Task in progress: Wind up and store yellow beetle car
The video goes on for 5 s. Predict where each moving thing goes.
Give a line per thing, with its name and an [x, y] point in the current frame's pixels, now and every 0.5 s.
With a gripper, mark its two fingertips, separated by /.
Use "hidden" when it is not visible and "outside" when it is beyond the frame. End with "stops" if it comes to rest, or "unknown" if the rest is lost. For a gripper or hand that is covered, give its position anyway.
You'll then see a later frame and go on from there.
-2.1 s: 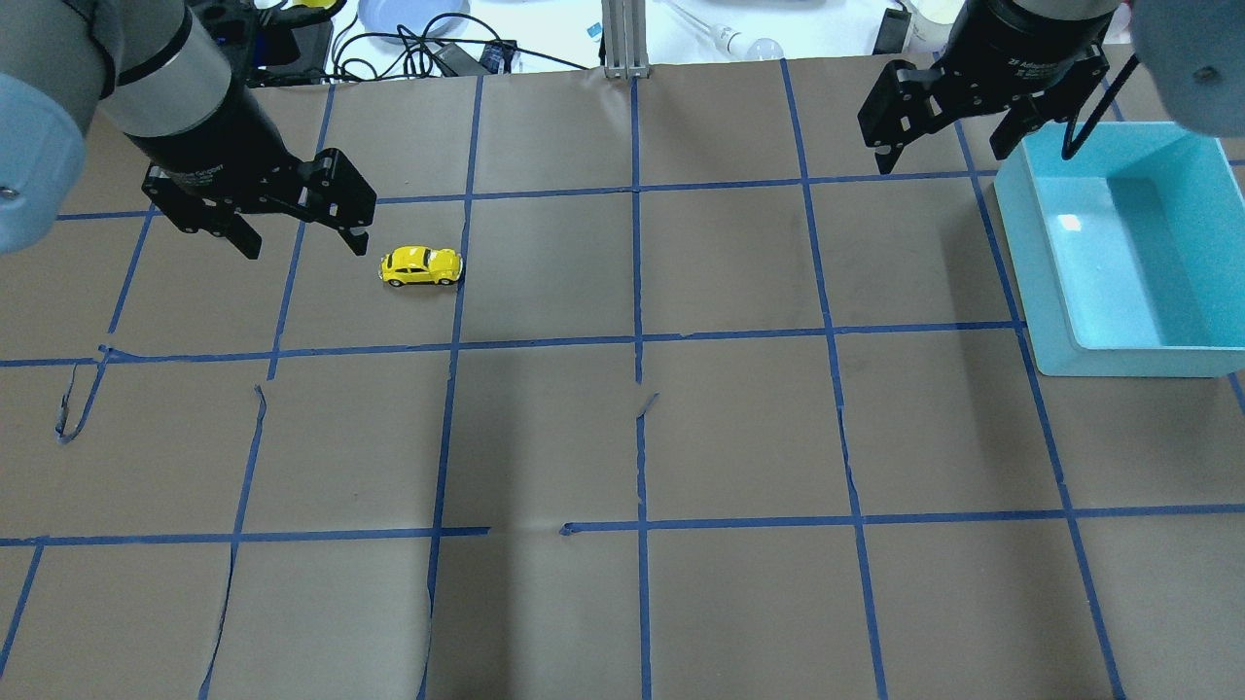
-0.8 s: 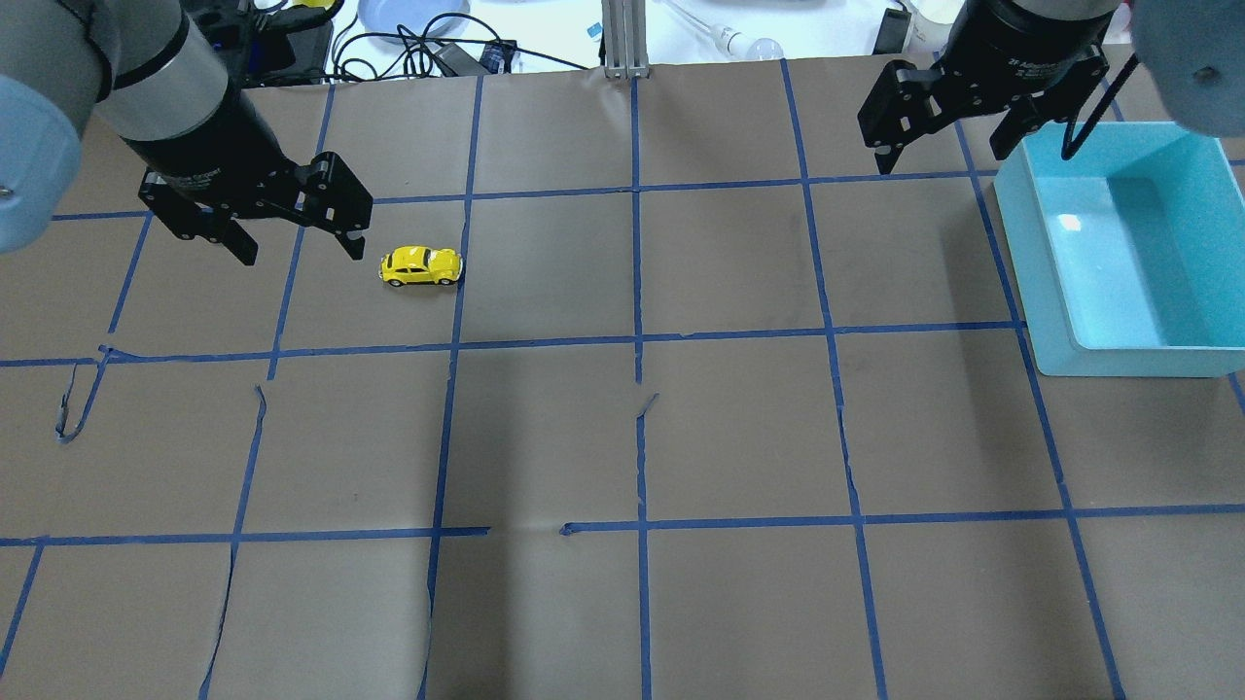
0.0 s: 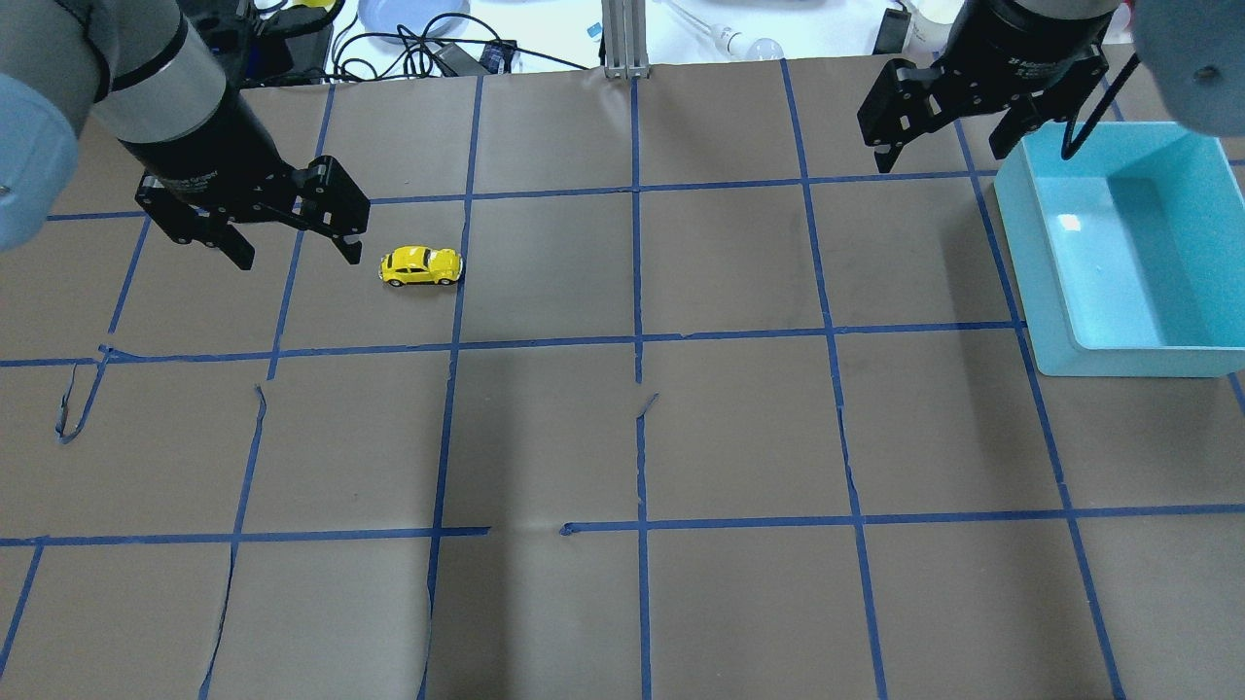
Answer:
robot's left gripper: [258, 263]/[355, 256] [258, 264]/[356, 257] [258, 266]/[355, 259] [264, 259]/[361, 252] [272, 226]/[363, 198] [311, 249]/[371, 189] [365, 262]/[396, 200] [385, 270]/[405, 211] [394, 288]/[410, 232] [401, 291]/[414, 237] [404, 291]/[414, 239]

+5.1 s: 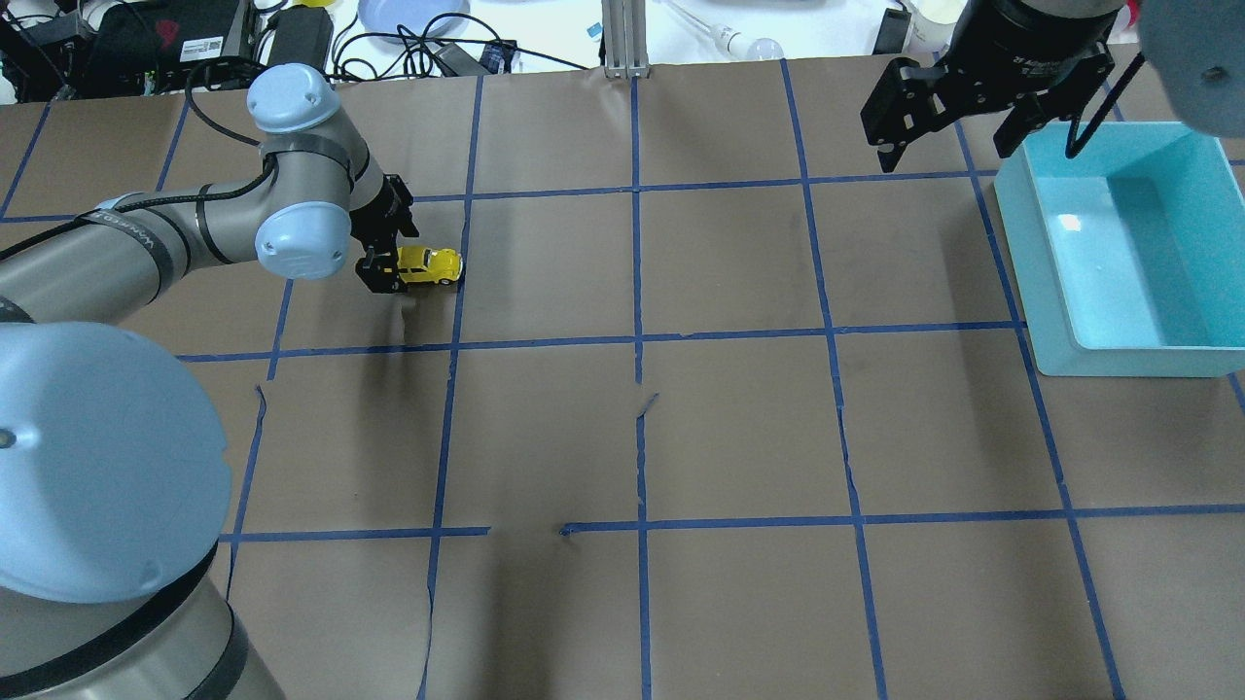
yellow beetle toy car: [422, 266] [441, 257] [460, 248] [476, 248] [490, 257] [481, 259] [464, 259] [423, 261] [383, 260] [363, 258] [344, 256]
robot's left gripper: [404, 289]/[414, 239] [411, 276]/[415, 249] [436, 261]/[438, 234] [473, 264]/[476, 237] [479, 272]/[482, 246] [469, 273]/[472, 246] [437, 272]/[440, 246] [393, 274]/[398, 248] [348, 275]/[354, 249] [323, 277]/[328, 251] [302, 277]/[308, 251]

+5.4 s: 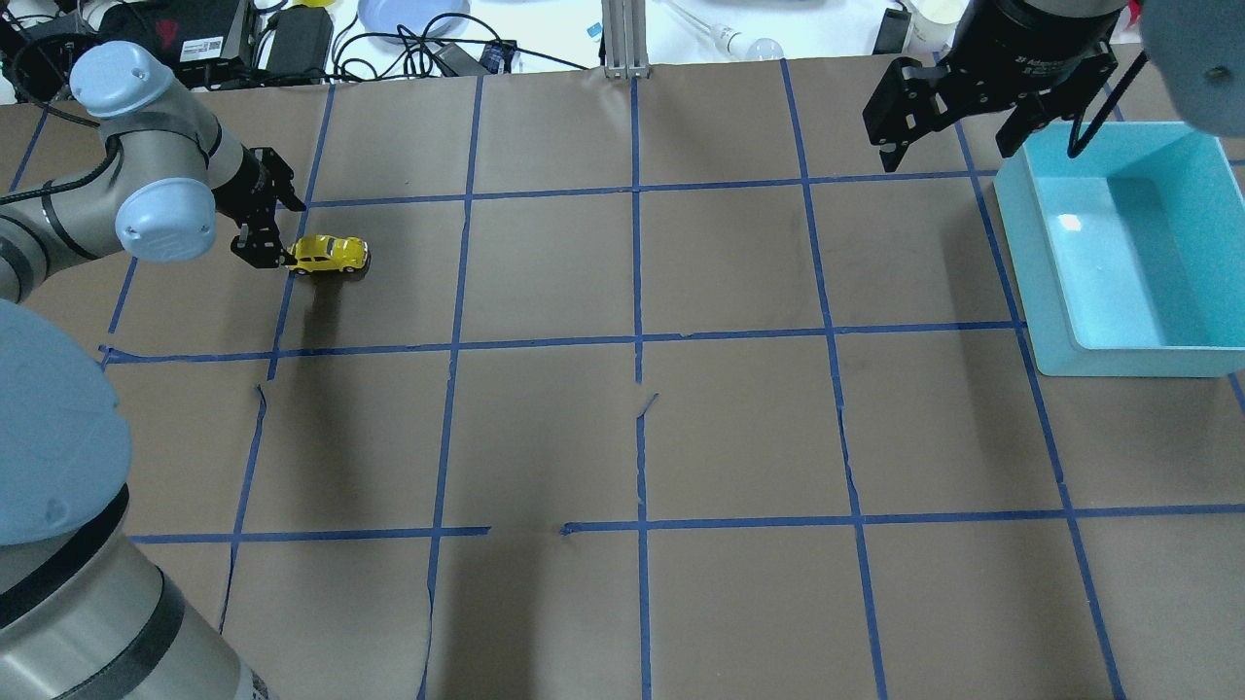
yellow beetle toy car: [329, 255] [329, 255] [329, 255] [329, 255] [329, 255] [329, 249] [385, 233] [457, 242] [459, 252] [444, 255] [416, 257]
robot's left gripper: [295, 262]/[302, 215] [296, 255]/[304, 197] [307, 268]/[316, 212] [321, 281]/[331, 227] [324, 281]/[333, 231] [329, 266]/[333, 240] [384, 246]/[388, 219] [459, 256]/[463, 230] [457, 266]/[462, 241] [435, 268]/[441, 242] [417, 269]/[423, 244]

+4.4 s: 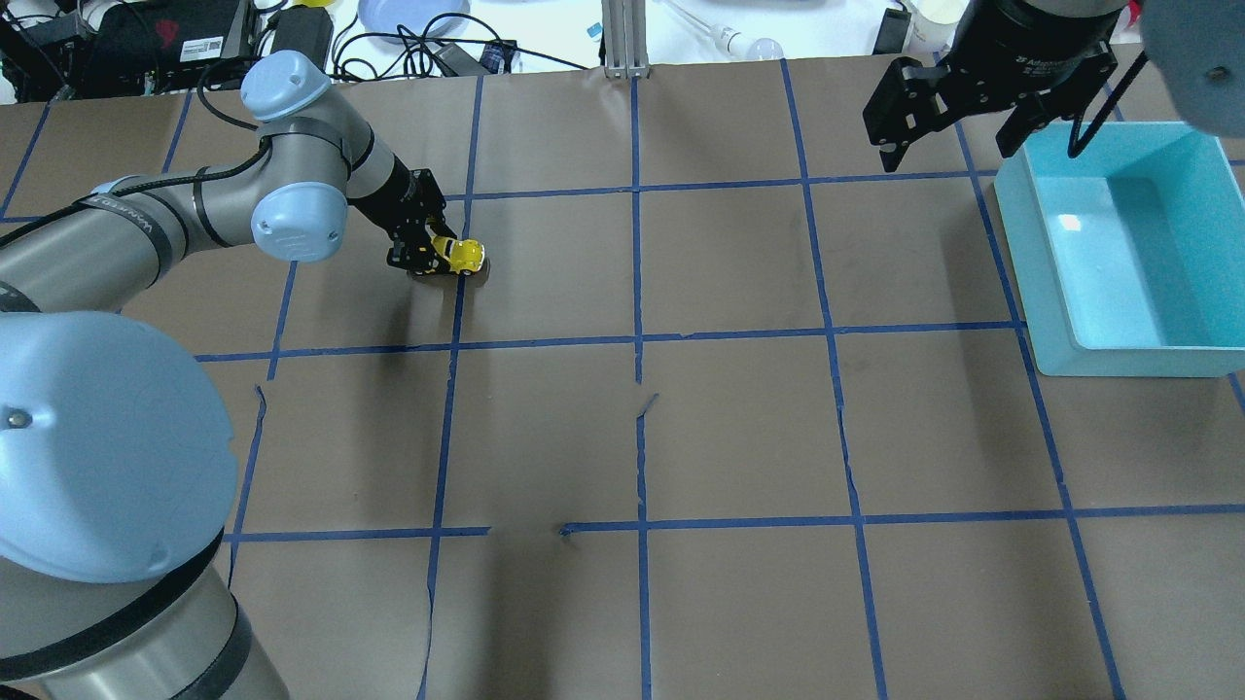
yellow beetle toy car: [447, 255] [419, 257] [391, 259] [356, 259] [337, 262] [355, 262] [533, 254] [748, 240] [870, 232] [949, 227] [949, 227]
robot's left gripper: [439, 268]/[445, 243] [420, 269]/[426, 244] [391, 271]/[396, 246] [358, 272]/[362, 247] [336, 276]/[341, 250] [320, 274]/[330, 219] [306, 232]/[335, 174] [289, 181]/[353, 139] [253, 185]/[336, 157] [233, 196]/[322, 174] [222, 216]/[320, 208]
robot's right gripper: [891, 161]/[999, 147] [892, 161]/[999, 147] [892, 161]/[999, 147] [892, 161]/[999, 147] [892, 161]/[999, 147] [892, 161]/[999, 147] [892, 161]/[999, 147] [892, 161]/[1000, 147] [893, 163]/[1001, 149] [898, 198]/[999, 173] [962, 196]/[1024, 147]

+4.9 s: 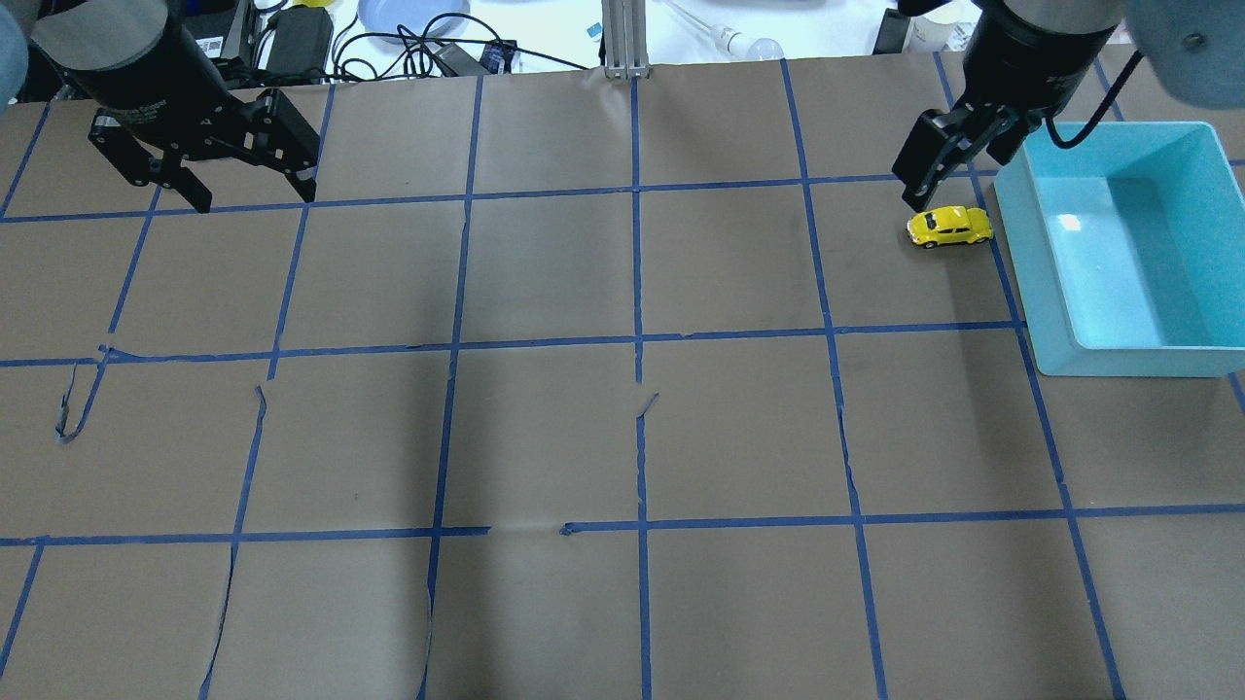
yellow beetle toy car: [949, 227] [949, 227] [949, 227] [949, 227] [949, 227] [949, 227] [951, 227] [953, 213] [999, 190] [1083, 188] [1135, 216]
robot's left gripper: [215, 210]/[312, 200] [244, 236]/[341, 233] [238, 239]/[338, 235] [243, 241]/[343, 239] [240, 239]/[340, 237] [235, 241]/[335, 239] [232, 239]/[332, 236] [239, 248]/[338, 246] [239, 250]/[338, 247] [241, 244]/[339, 241] [244, 241]/[343, 237]
robot's right gripper: [929, 200]/[1003, 155] [994, 189]/[1025, 131] [971, 209]/[970, 149] [955, 222]/[944, 165] [950, 231]/[934, 176] [952, 241]/[936, 190] [963, 243]/[952, 199] [966, 227]/[964, 201] [989, 190]/[987, 160] [1128, 197]/[1124, 167] [1149, 230]/[1141, 203]

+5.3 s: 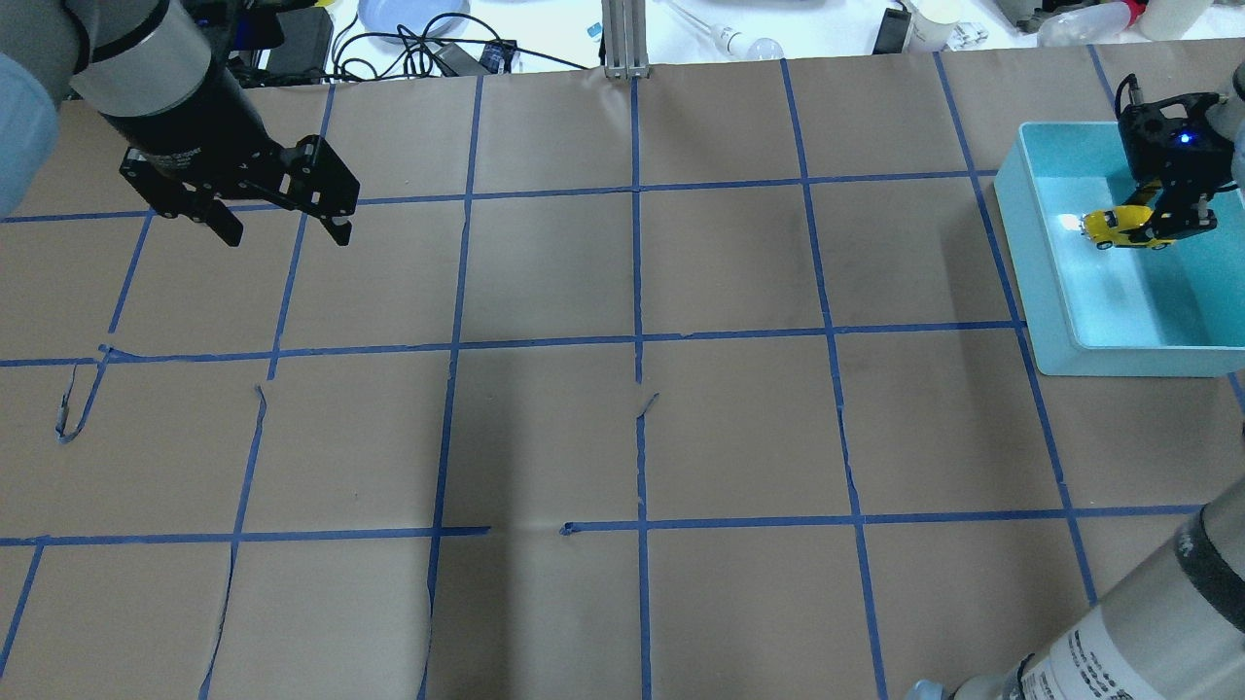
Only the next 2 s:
yellow beetle toy car: [1126, 227] [1100, 250] stops
robot's right gripper: [1135, 243]/[1127, 215] [1144, 233]/[1138, 176] [1023, 175]/[1053, 116] [818, 154]/[912, 127] [822, 160]/[929, 154]

